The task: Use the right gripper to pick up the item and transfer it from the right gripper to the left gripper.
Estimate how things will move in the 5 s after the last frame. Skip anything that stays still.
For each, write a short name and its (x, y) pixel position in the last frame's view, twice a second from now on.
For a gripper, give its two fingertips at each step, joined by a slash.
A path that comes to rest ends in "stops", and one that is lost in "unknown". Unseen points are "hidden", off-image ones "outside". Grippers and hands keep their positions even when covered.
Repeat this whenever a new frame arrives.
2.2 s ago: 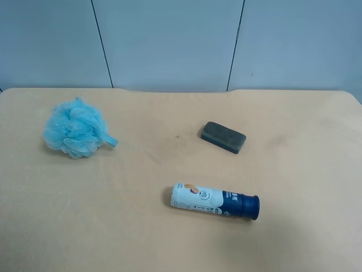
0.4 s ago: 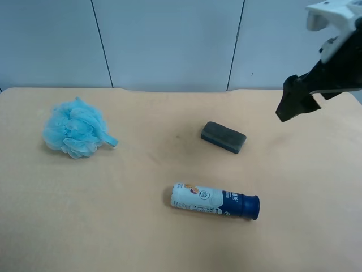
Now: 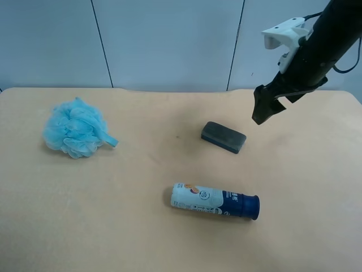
dark felt board eraser: (223, 137) (223, 137) (223, 137) (223, 137) (223, 137) (224, 136) (224, 129) (222, 113) (220, 98) (203, 95) (184, 104)
right gripper: (255, 121)/(272, 108) (241, 146)/(250, 132) (234, 158)/(244, 142) (223, 152)/(234, 136) (223, 150)/(233, 135) (226, 147)/(234, 134) (228, 137)/(234, 126) (227, 123)/(233, 111) (226, 108)/(233, 96) (212, 107)/(219, 94) (196, 117)/(202, 103)

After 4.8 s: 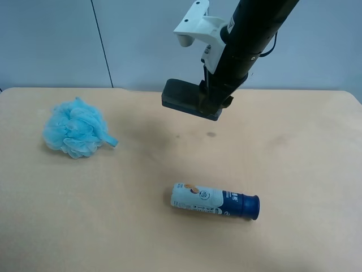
dark felt board eraser: (192, 100) (172, 111) (172, 105) (167, 105) (141, 119) (105, 129) (91, 121) (92, 114) (93, 107) (89, 100) (79, 92)
left gripper: outside outside outside (63, 77)/(58, 131) (77, 53)/(78, 120) (76, 44)/(81, 117) (74, 38)/(81, 114) (76, 45)/(80, 116) (79, 52)/(79, 117) (79, 63)/(78, 115) (78, 80)/(76, 109)
right gripper: (203, 112)/(209, 99) (186, 124)/(192, 110) (187, 119)/(192, 104) (182, 119)/(188, 103) (158, 135)/(164, 118) (125, 146)/(132, 126) (113, 140)/(120, 119) (116, 135)/(123, 112) (119, 130)/(127, 104) (115, 124)/(124, 97) (101, 117)/(113, 90)

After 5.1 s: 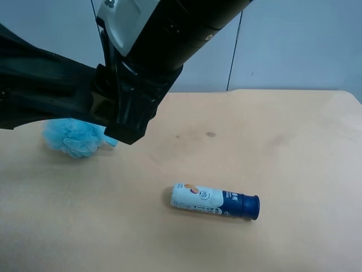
dark felt board eraser: (78, 91) (76, 89) (76, 87) (76, 87) (76, 87) (76, 87) (76, 87) (76, 86) (76, 83) (65, 73) (41, 53)
left gripper: (78, 83)/(76, 108) (79, 89)/(75, 106) (79, 88)/(74, 105) (79, 88)/(74, 105) (79, 88)/(74, 105) (79, 88)/(74, 105) (79, 88)/(74, 105) (79, 88)/(74, 104) (80, 86)/(75, 101) (71, 78)/(67, 89) (51, 64)/(48, 70)
right gripper: (99, 116)/(111, 89) (98, 122)/(114, 92) (115, 147)/(146, 100) (222, 142)/(256, 94) (320, 212)/(336, 179) outside outside outside outside outside outside

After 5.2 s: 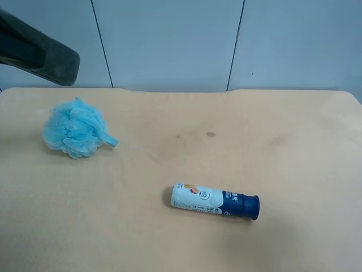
dark felt board eraser: (33, 47) (82, 69) (155, 86) (185, 104) (180, 110) (162, 132) stops
left gripper: (44, 59)/(41, 63) (89, 80)/(90, 77) (159, 91)/(162, 86) (188, 106)/(192, 101) (185, 112)/(189, 105) (193, 116)/(190, 97) (188, 93)/(184, 71) (169, 56)/(160, 24) (122, 47)/(109, 23) (61, 127)/(45, 116) outside

